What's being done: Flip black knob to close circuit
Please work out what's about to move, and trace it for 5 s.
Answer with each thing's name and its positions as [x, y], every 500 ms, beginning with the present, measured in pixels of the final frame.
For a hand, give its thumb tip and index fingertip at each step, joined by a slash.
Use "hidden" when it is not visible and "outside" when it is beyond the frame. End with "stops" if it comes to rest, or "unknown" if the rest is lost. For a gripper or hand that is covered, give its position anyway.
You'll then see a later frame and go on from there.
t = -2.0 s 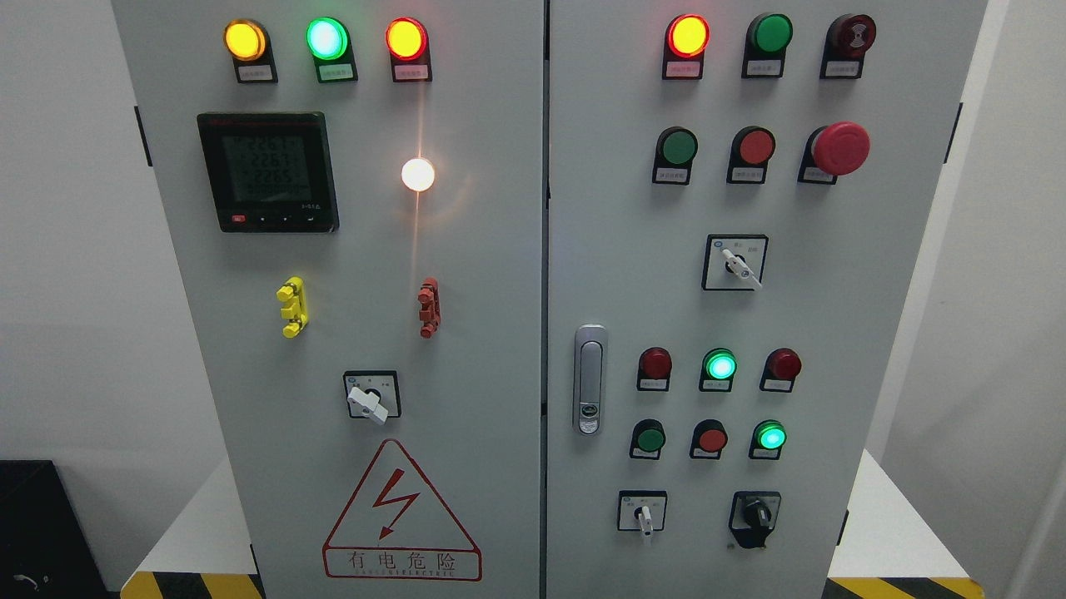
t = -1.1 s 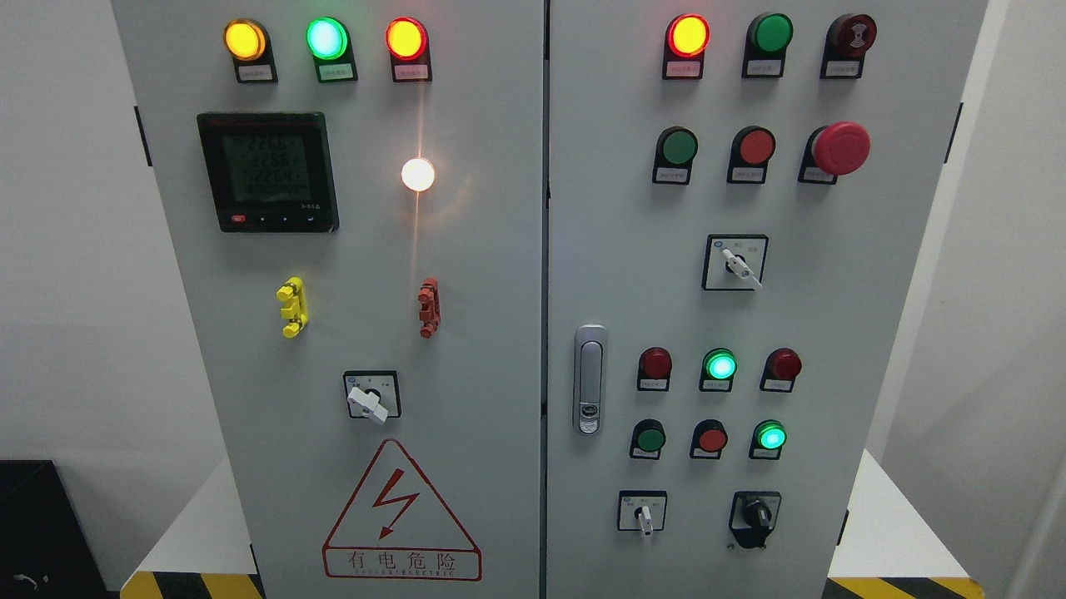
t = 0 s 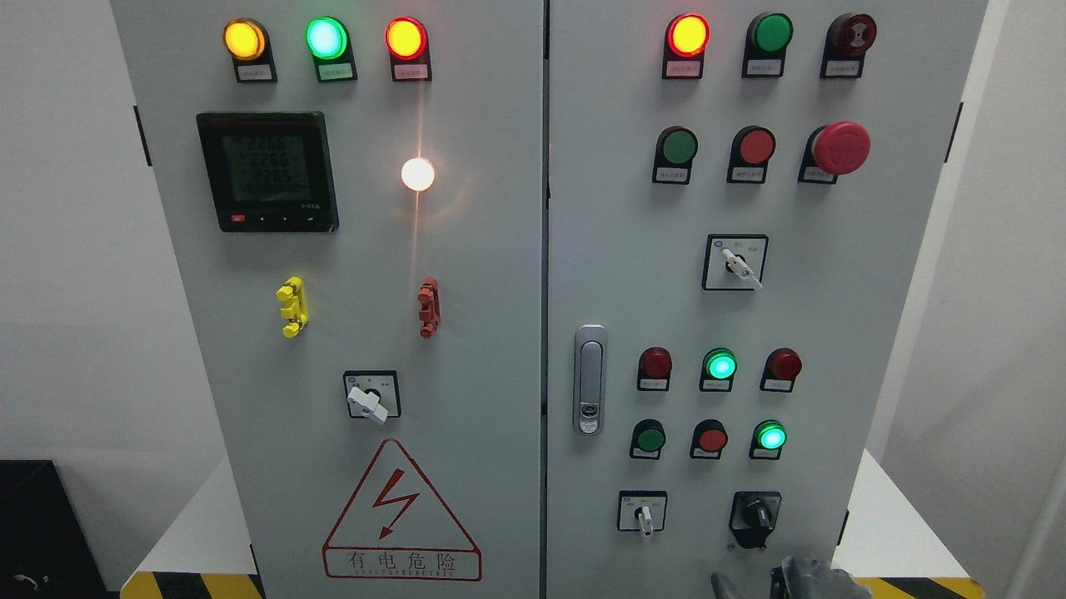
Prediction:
right robot hand: [716, 576]/[776, 579] [721, 560]/[781, 568] [726, 544]/[786, 557] [731, 536]/[791, 549] [736, 532]/[798, 547] [737, 531]/[800, 546] [738, 529]/[802, 545] [738, 526]/[802, 544] [738, 523]/[803, 543] [738, 522]/[803, 542] [744, 530]/[811, 545]

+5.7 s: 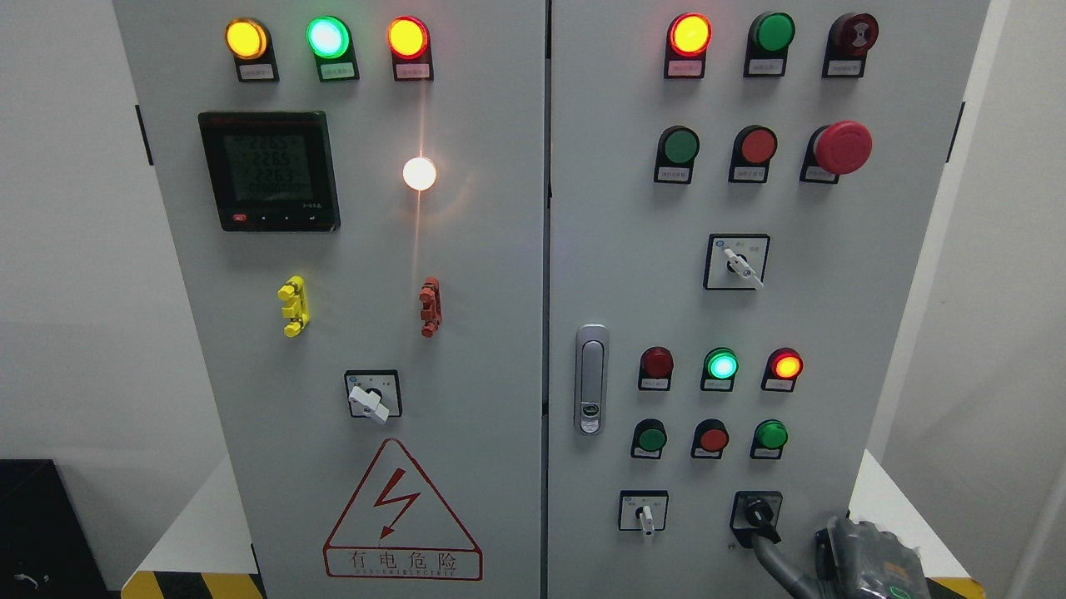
right robot hand: [760, 539]/[821, 547] [763, 539]/[824, 547] [762, 538]/[824, 546] [760, 537]/[824, 545] [760, 538]/[825, 547] [765, 551]/[828, 562] [766, 563]/[826, 576] [745, 575]/[798, 584] [757, 592]/[786, 595] outside [784, 582]/[845, 597]

